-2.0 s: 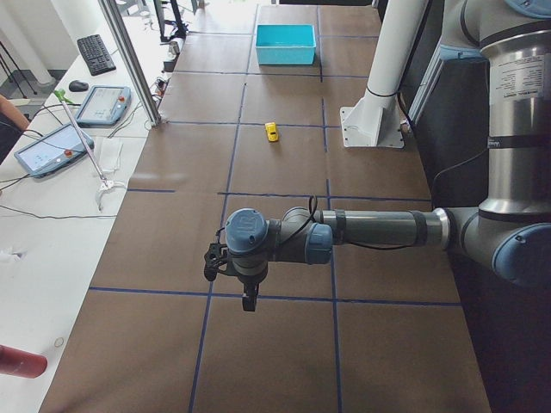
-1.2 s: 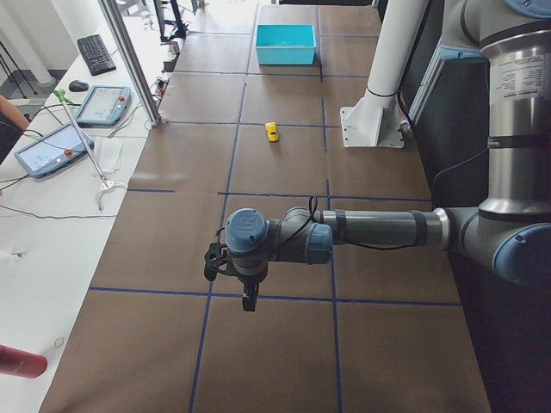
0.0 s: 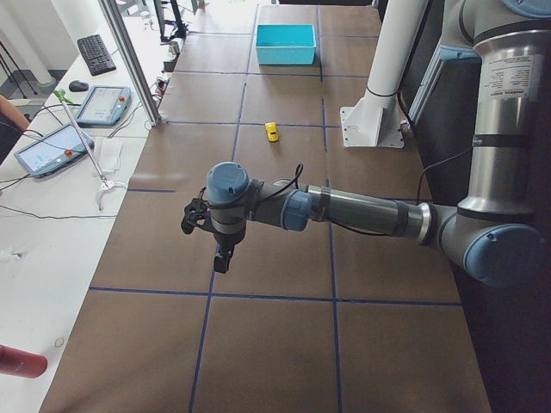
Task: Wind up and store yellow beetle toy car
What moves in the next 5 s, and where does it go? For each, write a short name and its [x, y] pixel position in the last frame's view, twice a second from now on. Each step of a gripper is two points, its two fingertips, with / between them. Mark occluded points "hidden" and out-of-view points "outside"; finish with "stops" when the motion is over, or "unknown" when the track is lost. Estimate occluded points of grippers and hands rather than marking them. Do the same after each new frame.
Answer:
robot's left gripper: [227, 272]/[236, 243] [217, 211]/[234, 190] [229, 145]/[249, 133] [250, 122]/[271, 114] [263, 119]/[284, 114] [261, 117]/[281, 114] [261, 121]/[281, 119] [260, 125]/[279, 123] stops

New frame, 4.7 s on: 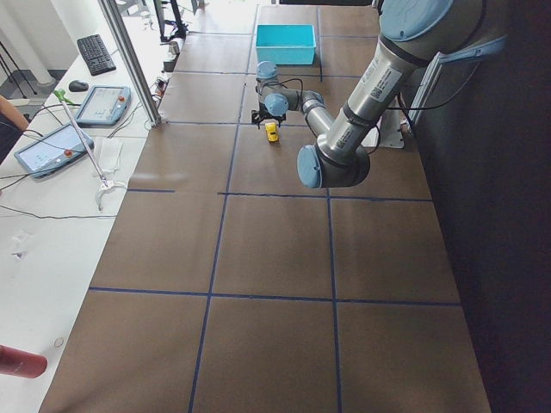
yellow beetle toy car: [271, 132] [271, 130] [271, 128] [272, 125] [275, 118] [277, 118] [278, 121] [276, 127] [275, 132] hidden hidden
robot's left gripper: [261, 128]/[279, 126] [262, 129]/[279, 127] [266, 128]/[275, 127] [267, 123]/[275, 123] [269, 112]/[278, 112] [276, 109]/[285, 109] [275, 114]/[283, 115] [272, 120]/[280, 121] [271, 127]/[280, 128] [273, 134]/[282, 135] [274, 136]/[283, 138]

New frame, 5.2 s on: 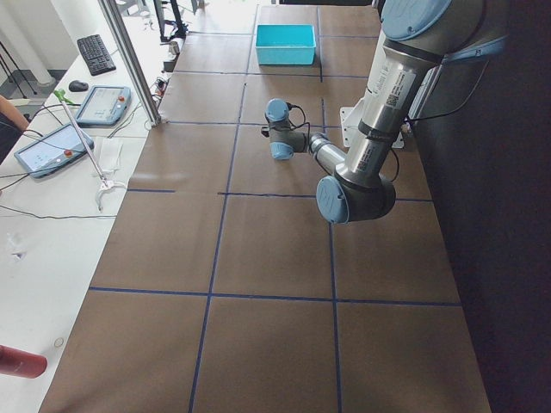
yellow beetle toy car: hidden hidden hidden hidden [279, 121] [282, 94] [282, 83] stops
robot's left gripper: [274, 138]/[283, 139] [274, 141]/[283, 143] [273, 147]/[282, 149] [269, 156]/[288, 159] [271, 164]/[292, 167] [272, 168]/[294, 170] [279, 180]/[303, 179] [272, 208]/[296, 197] [277, 265]/[292, 241] [285, 296]/[294, 265] [285, 293]/[290, 262]
robot's right gripper: [287, 4]/outside [287, 4]/outside [287, 4]/outside [287, 4]/outside [287, 4]/outside [287, 4]/outside [287, 4]/outside [285, 3]/outside [285, 2]/outside [284, 2]/outside [279, 10]/[270, 6]

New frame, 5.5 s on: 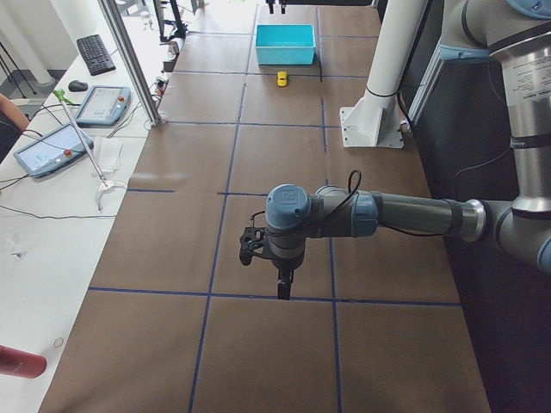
robot's left gripper: [286, 294]/[289, 263] [285, 295]/[289, 264] [285, 296]/[289, 264] [284, 294]/[287, 263] [283, 295]/[287, 264] [284, 298]/[288, 266] [278, 302]/[283, 270] [274, 303]/[280, 271] stops
robot's right gripper: [285, 18]/[274, 17] [286, 29]/[272, 28] [292, 46]/[275, 43] [299, 61]/[283, 59] [303, 69]/[286, 68] [301, 73]/[285, 72] [298, 75]/[282, 73] [297, 76]/[281, 74] [294, 76]/[278, 75] stops

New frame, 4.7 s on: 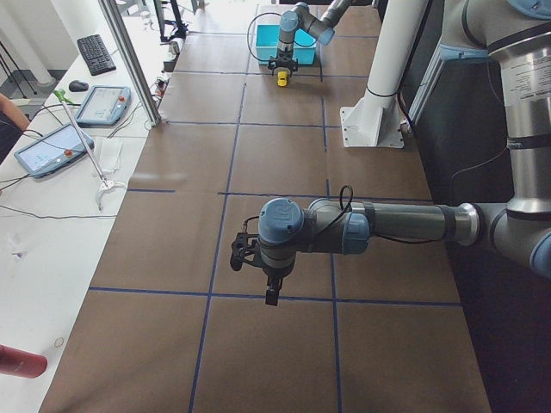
yellow beetle toy car: [282, 79] [283, 79] [284, 78] [281, 72] [278, 58] [282, 38] [283, 37] [285, 37] [287, 37] [287, 40] [288, 41]
robot's right gripper: [293, 78]/[276, 78] [295, 79]/[279, 79] [293, 80]/[282, 80] [290, 78]/[282, 78] [284, 62]/[276, 62] [288, 42]/[279, 42] [292, 35]/[284, 36] [293, 38]/[285, 38] [294, 39]/[286, 39] [294, 42]/[286, 43] [294, 45]/[287, 45]

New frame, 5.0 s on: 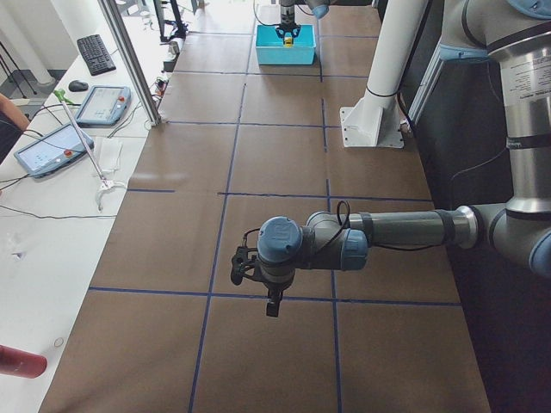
robot's right gripper: [294, 45]/[287, 45] [297, 45]/[286, 46] [300, 43]/[285, 45] [295, 29]/[279, 29] [289, 9]/[275, 6] outside outside stops

